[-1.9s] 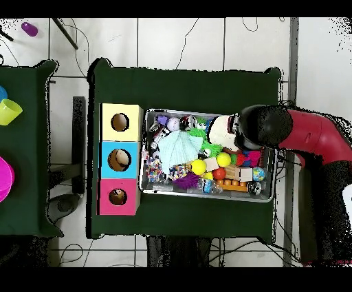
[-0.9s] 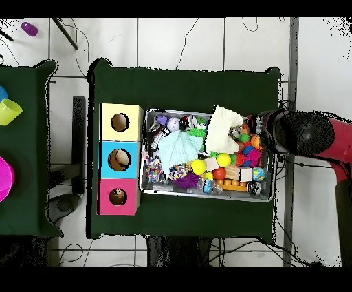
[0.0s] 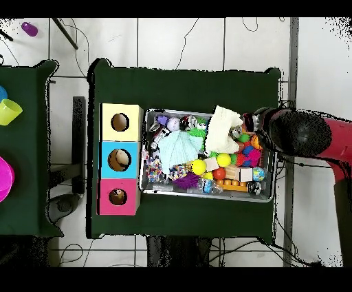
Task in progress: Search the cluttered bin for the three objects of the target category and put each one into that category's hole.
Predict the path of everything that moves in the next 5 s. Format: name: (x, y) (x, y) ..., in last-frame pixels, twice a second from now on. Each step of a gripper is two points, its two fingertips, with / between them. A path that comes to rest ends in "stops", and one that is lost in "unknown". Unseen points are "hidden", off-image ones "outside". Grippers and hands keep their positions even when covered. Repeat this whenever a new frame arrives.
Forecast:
gripper: (250, 116)/(263, 114) (232, 130)/(244, 127) (212, 150)/(224, 147) (209, 157)/(220, 157) (203, 165)/(214, 165) (200, 169)/(210, 170) (194, 168)/(204, 170) (186, 165)/(197, 167) (187, 167)/(198, 169) (192, 169)/(202, 172) (198, 174)/(208, 177)

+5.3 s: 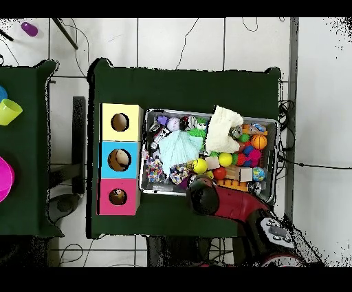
gripper: (198, 177)/(207, 180) (198, 177)/(207, 179) (203, 176)/(203, 176) (204, 177)/(204, 177) (197, 175)/(207, 177) (197, 173)/(207, 176) (188, 172)/(198, 174) (186, 171)/(197, 173) (194, 156)/(205, 158) (194, 145)/(204, 147) (183, 142)/(193, 143)

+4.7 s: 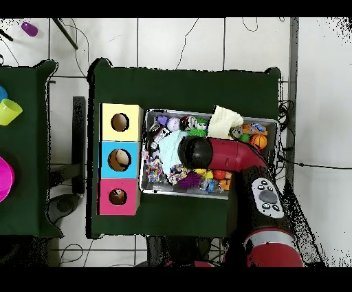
light blue cloth: (179, 150) (179, 150) (179, 150) (178, 149) (178, 149) (179, 149) (181, 150) (186, 153) (201, 160) (213, 164) (219, 167)
gripper: (192, 143)/(203, 145) (181, 142)/(191, 143) (175, 139)/(186, 140) (175, 137)/(185, 138) (176, 137)/(186, 138) (182, 136)/(186, 137) (186, 137)/(186, 137) (197, 147)/(197, 147) (205, 154)/(205, 154) (221, 156)/(221, 156) (229, 156)/(229, 156)

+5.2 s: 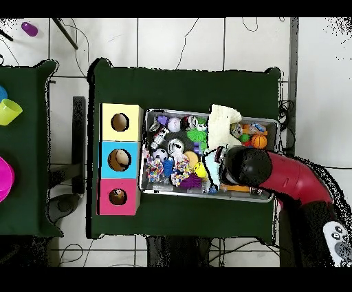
gripper: (229, 157)/(229, 157) (227, 159)/(230, 160) (219, 157)/(230, 160) (215, 156)/(225, 159) (199, 153)/(211, 154) (178, 147)/(190, 147) (171, 136)/(182, 136) (183, 128)/(194, 129) (190, 129)/(200, 130) stops

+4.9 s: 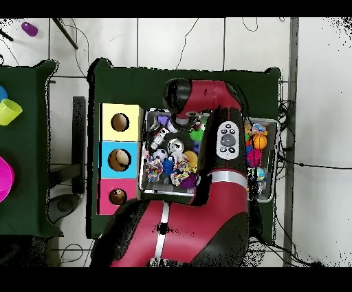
gripper: (188, 128)/(198, 129) (187, 126)/(197, 127) (188, 120)/(199, 120) (189, 110)/(200, 111) (189, 105)/(200, 106) (183, 103)/(195, 103) (179, 84)/(190, 84) (180, 83)/(192, 83) (172, 96)/(184, 95) (152, 109)/(163, 106) (149, 116)/(160, 113)

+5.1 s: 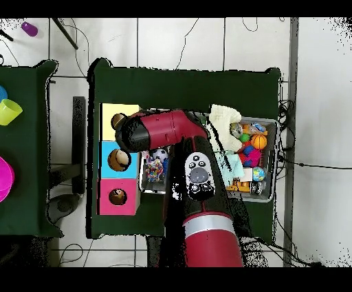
gripper: (149, 116)/(160, 114) (151, 118)/(161, 116) (153, 120)/(164, 118) (154, 120)/(165, 118) (155, 121)/(165, 119) (156, 123)/(166, 121) (156, 125)/(166, 123) (161, 124)/(164, 124) (163, 123)/(163, 123) (164, 121)/(164, 121) (165, 117)/(165, 117)

